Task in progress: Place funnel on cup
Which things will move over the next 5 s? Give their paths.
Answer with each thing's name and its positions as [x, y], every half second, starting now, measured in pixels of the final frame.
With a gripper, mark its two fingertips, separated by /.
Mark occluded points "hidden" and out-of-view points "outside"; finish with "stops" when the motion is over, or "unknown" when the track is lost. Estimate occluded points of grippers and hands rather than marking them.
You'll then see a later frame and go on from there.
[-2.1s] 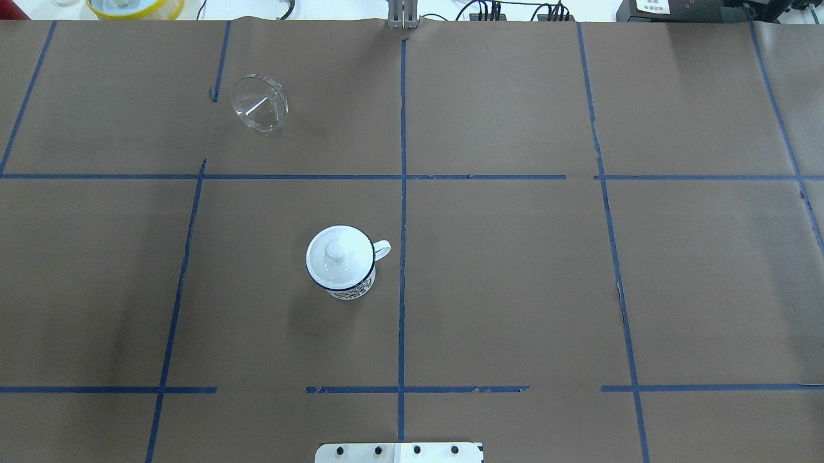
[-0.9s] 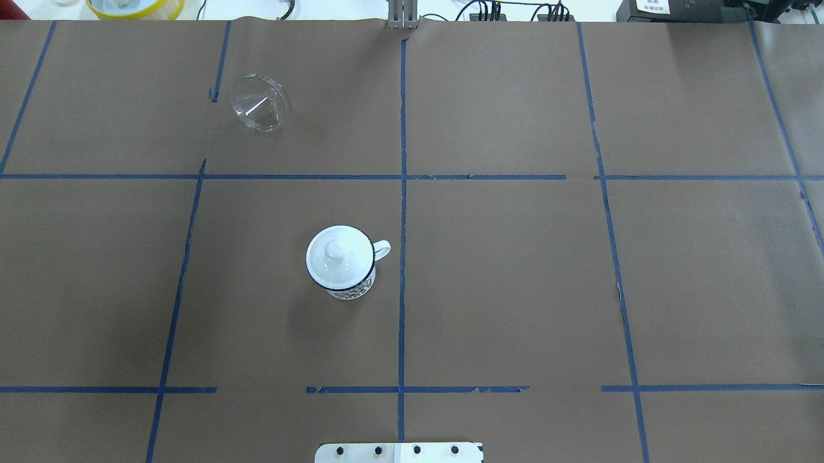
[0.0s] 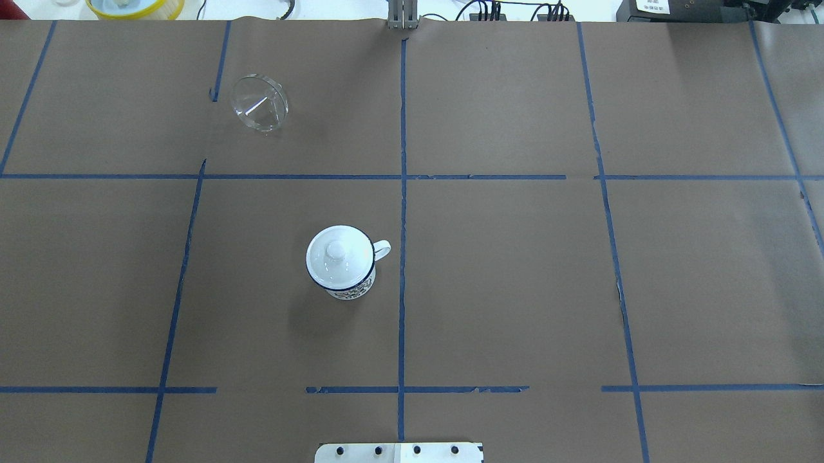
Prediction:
robot's left gripper: outside [130, 83]/[187, 75] [264, 163]/[321, 147] [295, 206]/[350, 192] [302, 227]/[355, 215] [309, 243]/[363, 232] [311, 249]/[364, 238] [310, 251]/[362, 240] [322, 255]/[352, 249] [323, 257]/[346, 252] [322, 257]/[343, 253]

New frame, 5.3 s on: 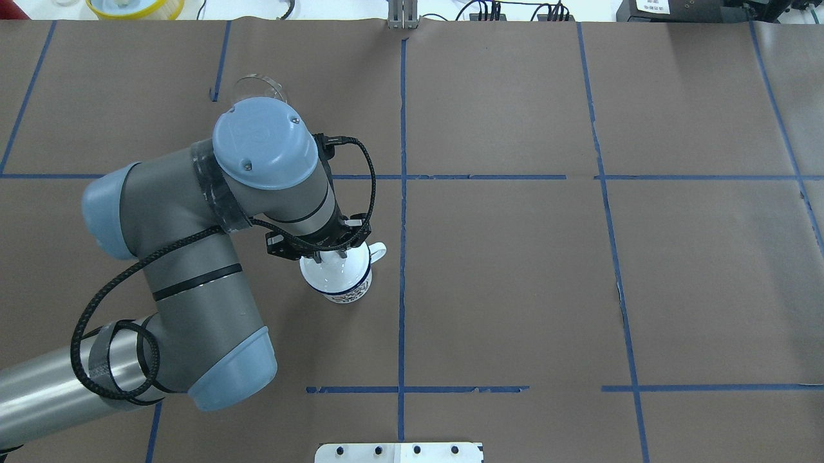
white round lid: [335, 260] [306, 258] [278, 256] [250, 255] [252, 266] [254, 277] stops
robot's left gripper: [321, 257]/[342, 252] [291, 235]/[313, 232] [232, 247]/[254, 246] [239, 258]/[259, 257] [241, 271]/[260, 270] [241, 278]/[260, 277] [238, 278]/[265, 278] [223, 246]/[275, 240] [233, 169]/[275, 137] [248, 114]/[261, 63] [251, 104]/[252, 57]

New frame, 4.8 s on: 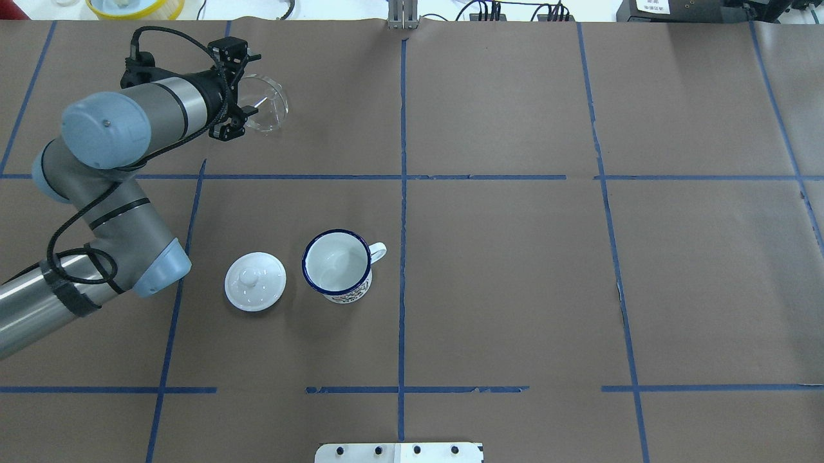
clear glass funnel: [260, 103] [260, 103] [260, 103] [260, 99] [260, 95] [264, 83] [271, 66] [267, 98] [269, 160] [309, 208] [327, 235]
robot's left gripper: [252, 106]/[255, 57] [249, 101]/[249, 56] [251, 92]/[250, 51] [253, 90]/[253, 57] [256, 82]/[256, 66] [262, 56]/[262, 54] [280, 17]/[280, 15] [279, 58]/[280, 55] [306, 148]/[309, 147] [343, 197]/[345, 196] [355, 220]/[357, 219]

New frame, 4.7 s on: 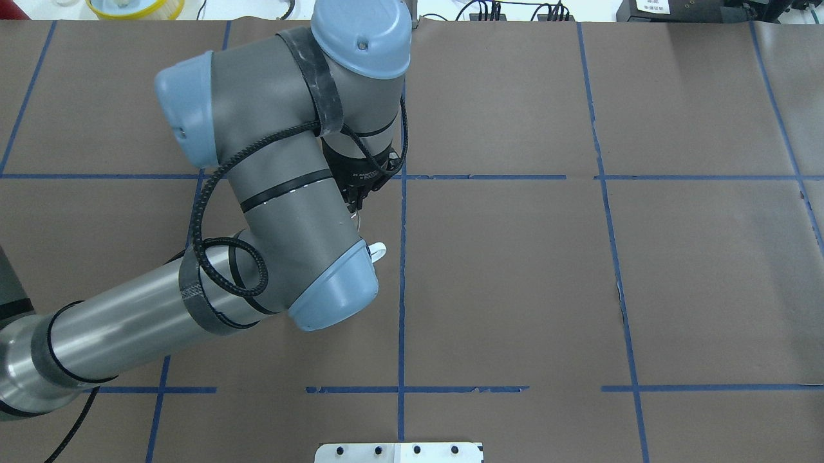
clear glass funnel: [323, 224] [329, 240] [334, 252] [337, 259] stops
robot's left gripper: [350, 206]/[352, 205] [357, 228]/[359, 227] [360, 245]/[362, 245] [365, 246]/[366, 246] [367, 245]/[369, 244] [348, 249]/[380, 236] [301, 231]/[357, 214] [142, 145]/[205, 147] outside outside outside

